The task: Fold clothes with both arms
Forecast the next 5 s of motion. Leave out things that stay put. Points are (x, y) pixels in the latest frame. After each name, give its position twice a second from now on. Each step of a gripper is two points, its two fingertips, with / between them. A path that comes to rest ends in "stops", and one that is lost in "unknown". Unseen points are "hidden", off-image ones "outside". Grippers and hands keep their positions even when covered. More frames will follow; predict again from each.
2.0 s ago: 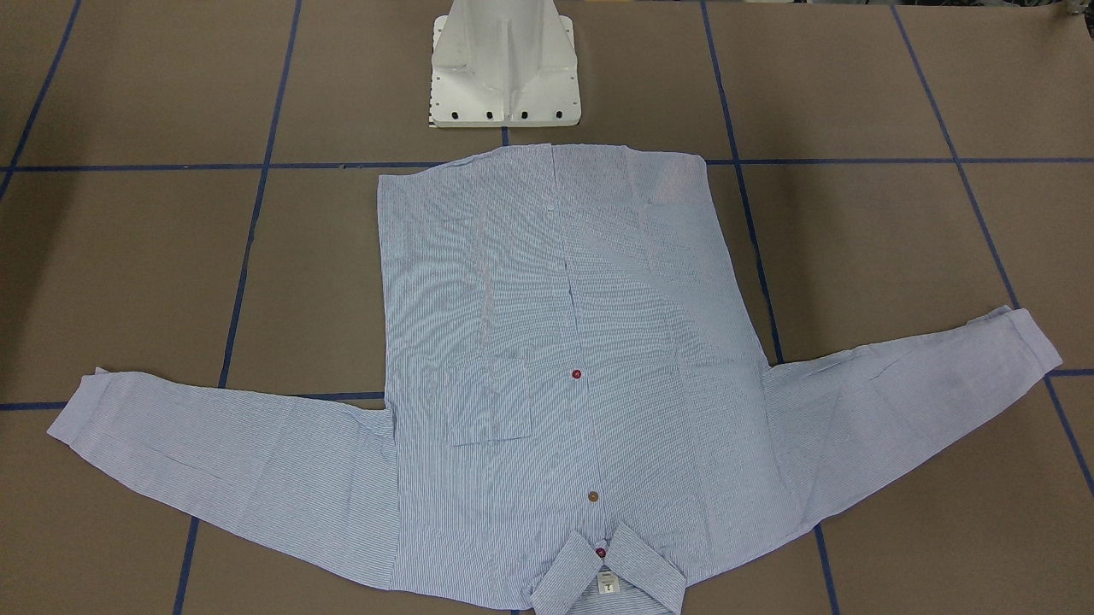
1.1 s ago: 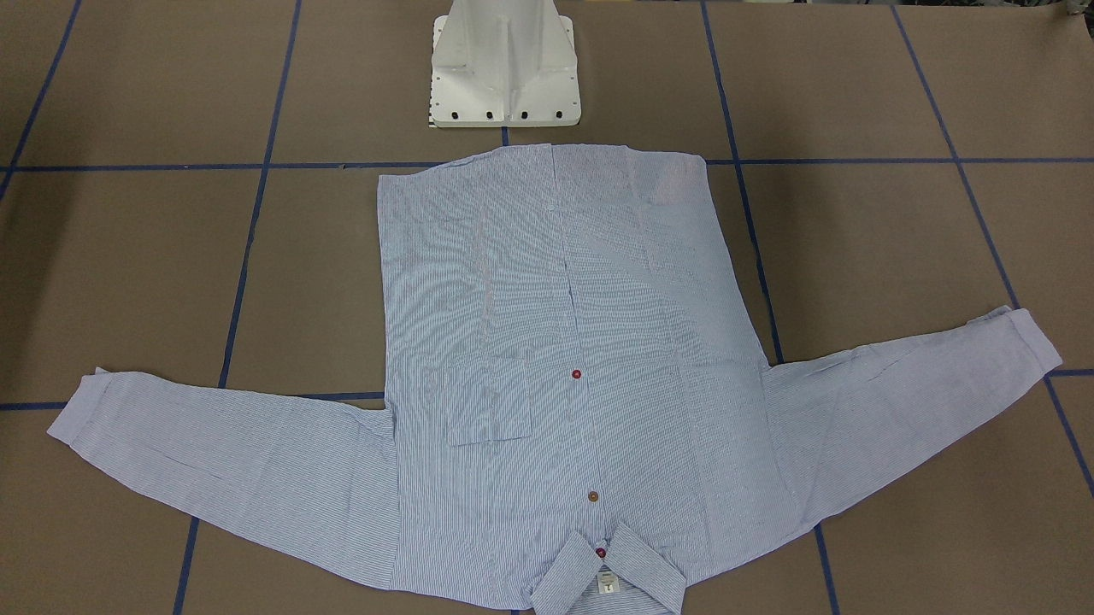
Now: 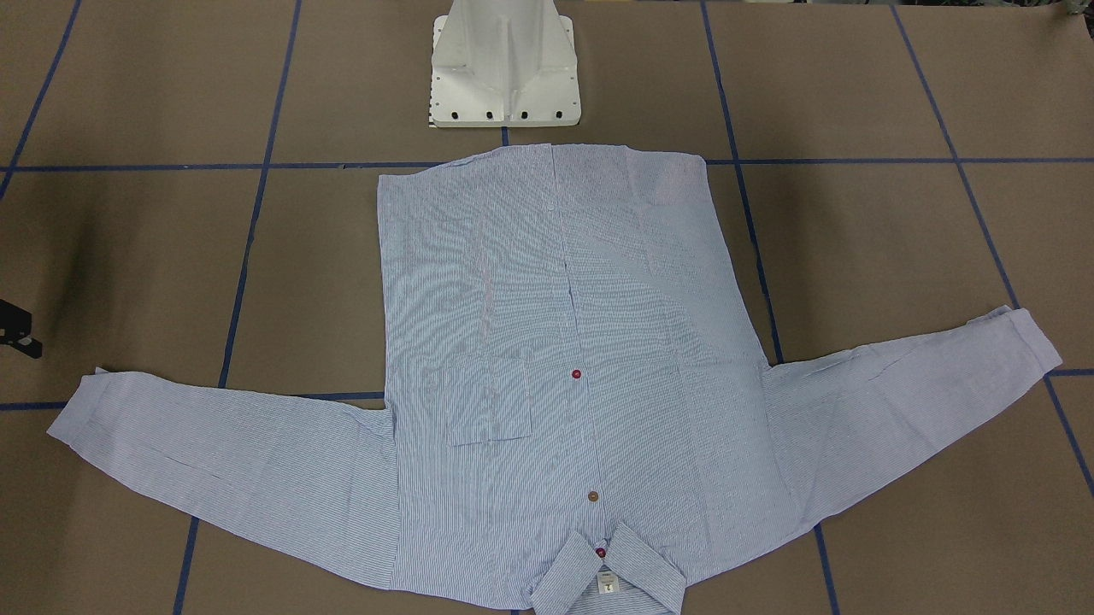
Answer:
light blue striped shirt: (568, 395) (568, 395) (568, 395) (568, 395) (568, 395) (568, 395) (568, 395) (568, 395) (569, 395) (576, 394) (595, 392)
robot's right gripper: (25, 348)/outside (104, 379)/(38, 400) (130, 381)/(68, 399) (137, 381)/(82, 397) (133, 382)/(78, 396) (120, 386)/(65, 399) (119, 387)/(69, 398) (116, 390)/(83, 397) (101, 398)/(98, 399) (124, 391)/(121, 392) (224, 392)/(220, 394)

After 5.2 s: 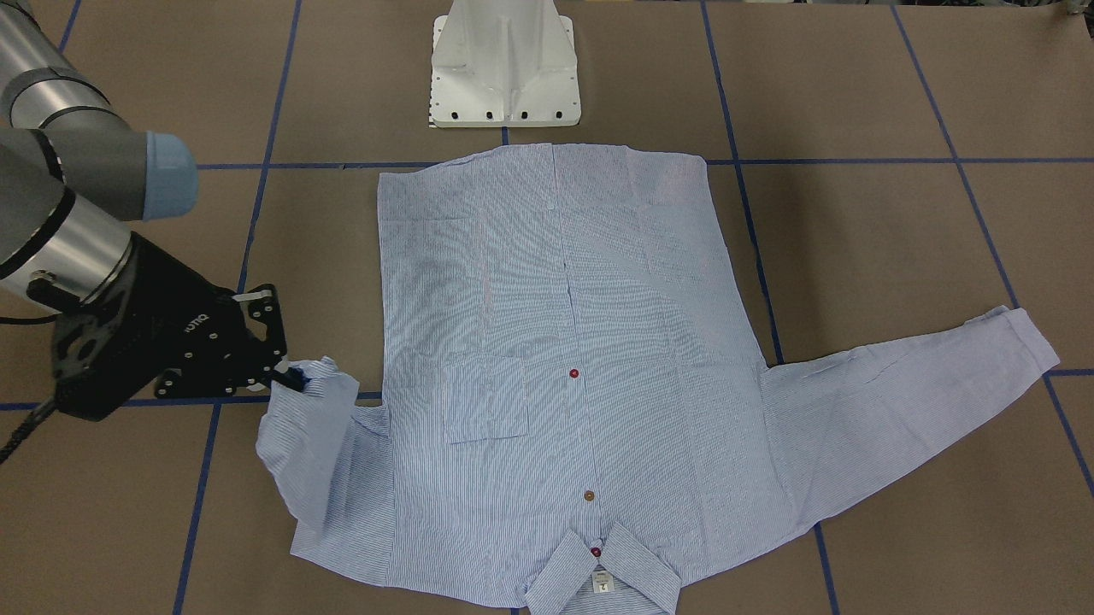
robot's right gripper: (280, 390)/(277, 392) (470, 400)/(466, 403) (563, 414)/(560, 416) (601, 414)/(598, 416) (626, 397)/(611, 407) (653, 375)/(596, 410) (633, 413)/(575, 443) (634, 416)/(574, 436) (661, 409)/(598, 423) (666, 415)/(600, 427) (637, 387)/(562, 391)

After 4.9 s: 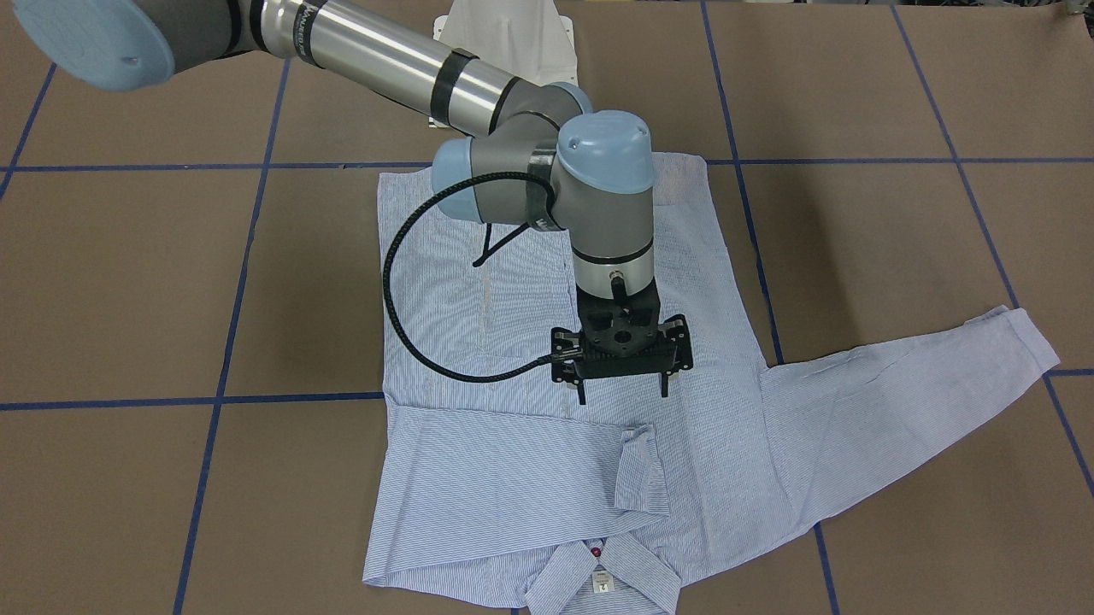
light blue striped shirt: (617, 388) (617, 388) (617, 388) (617, 388) (617, 388) (617, 388) (618, 388) (619, 388) (619, 388) (602, 386) (585, 384)
robot's left gripper: outside outside/(1071, 326) (1080, 324)/(1034, 337) (1049, 327)/(1008, 337) (1041, 328)/(1004, 337) (1040, 327)/(1007, 334) (1035, 328)/(1009, 335) (1021, 335)/(1016, 336) (994, 336)/(993, 336) (975, 355)/(974, 355) (865, 361)/(864, 361)
robot's right gripper: (655, 395)/(581, 401) (538, 360)/(459, 360) (402, 334)/(318, 338) (381, 335)/(296, 339) (380, 335)/(295, 340) (382, 335)/(296, 340) (379, 337)/(294, 342) (374, 341)/(288, 346) (350, 347)/(265, 351) (293, 358)/(208, 357) (218, 360)/(133, 358)

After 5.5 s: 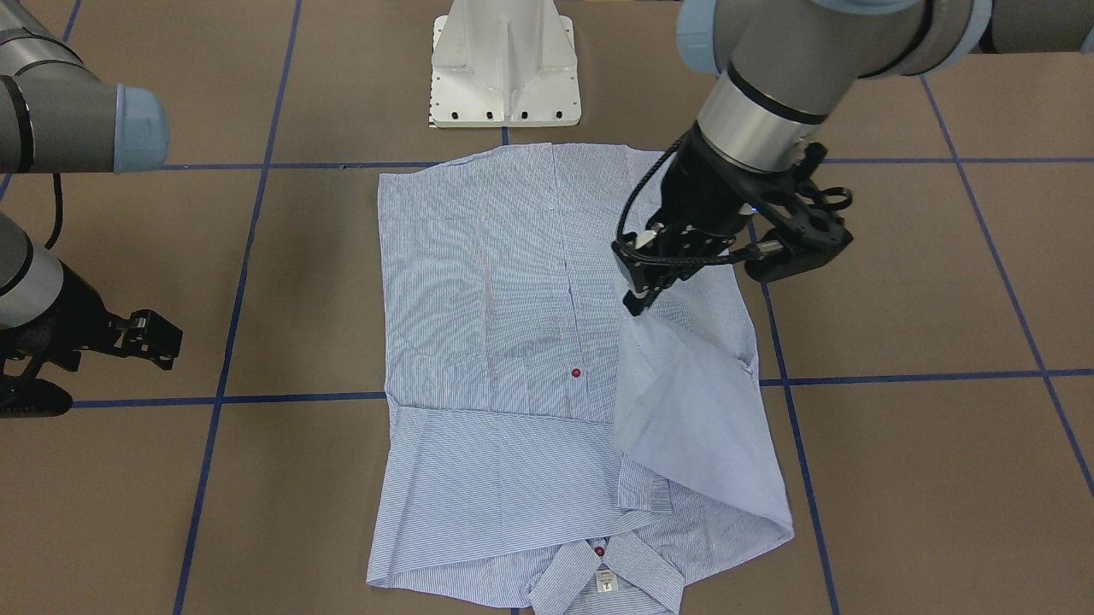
robot's left gripper: (649, 314)/(648, 315) (566, 338)/(565, 339) (508, 331)/(507, 331) (452, 296)/(446, 296) (460, 284)/(408, 283) (511, 325)/(453, 328) (607, 412)/(545, 421) (696, 480)/(640, 497) (747, 510)/(697, 527) (737, 497)/(690, 513) (734, 495)/(694, 509)
robot's right gripper: (172, 362)/(85, 364) (156, 363)/(70, 366) (156, 365)/(69, 368) (163, 362)/(78, 366) (174, 355)/(96, 365) (182, 353)/(106, 362) (200, 352)/(124, 359) (213, 352)/(137, 359) stops

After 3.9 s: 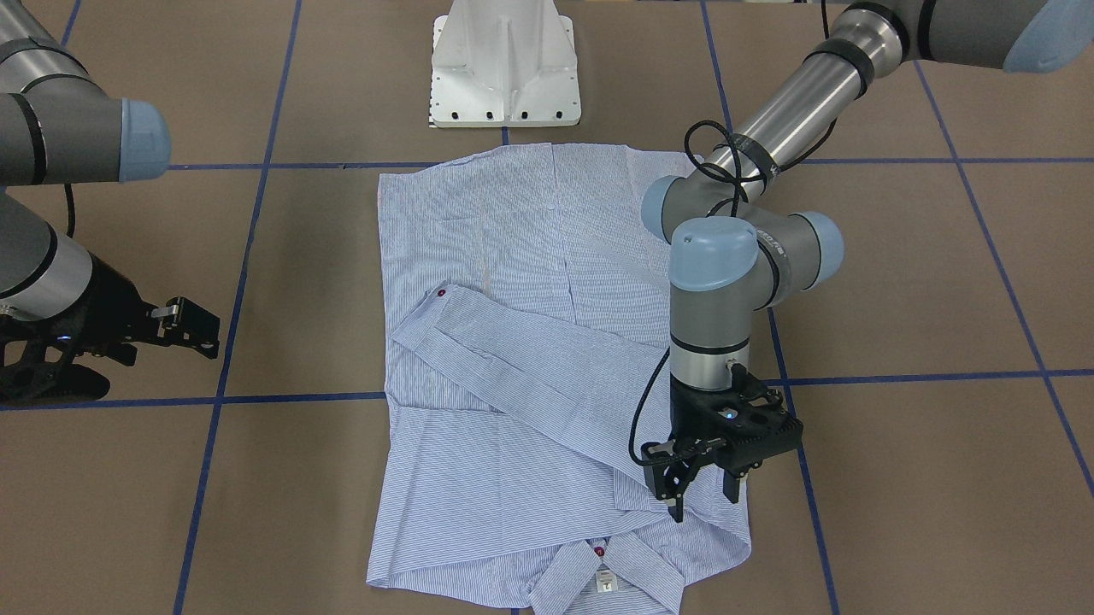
robot's left gripper: (742, 508)/(691, 525) (740, 501)/(692, 517) (733, 495)/(693, 508) (728, 501)/(703, 509) (728, 502)/(703, 510) (724, 502)/(701, 509) (718, 498)/(696, 504) (711, 499)/(705, 501) (719, 503)/(719, 503) (769, 520)/(769, 520) (819, 519)/(818, 520)

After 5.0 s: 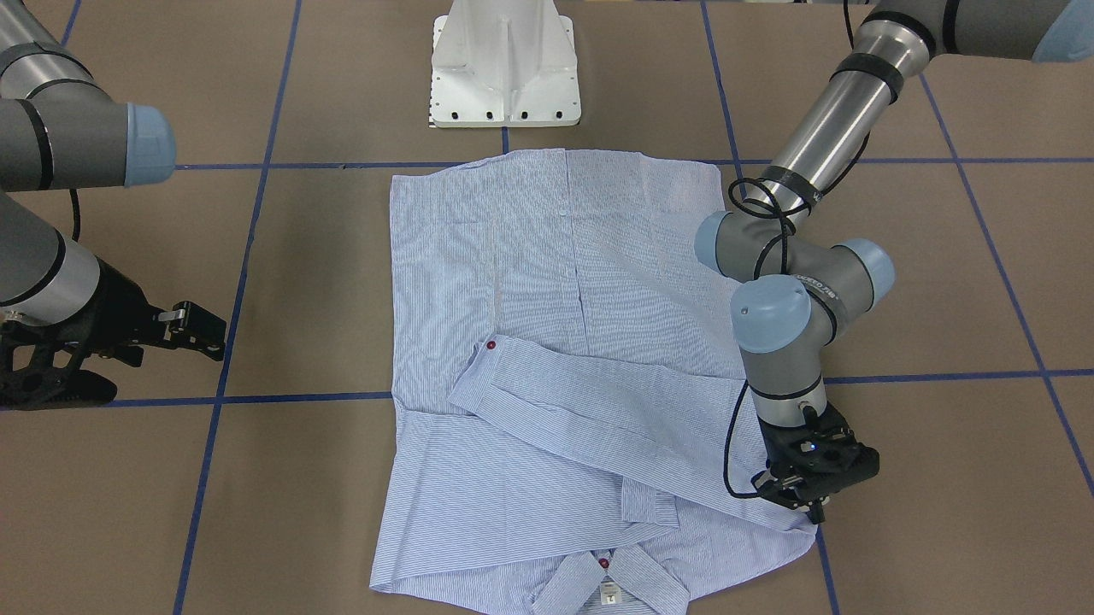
robot's left gripper: (820, 519)/(820, 519) (826, 517)/(823, 518) (872, 511)/(818, 529) (869, 458)/(805, 471) (833, 319)/(772, 316) (835, 219)/(788, 207) (784, 198)/(742, 188) (758, 194)/(718, 184) stops
robot's right gripper: (220, 354)/(144, 359) (219, 354)/(144, 360) (220, 353)/(145, 359) (219, 327)/(143, 336) (230, 269)/(159, 278) (303, 208)/(239, 213) (365, 179)/(306, 184) (413, 192)/(357, 195) (418, 191)/(364, 192) (416, 192)/(372, 192) (411, 195)/(378, 194)

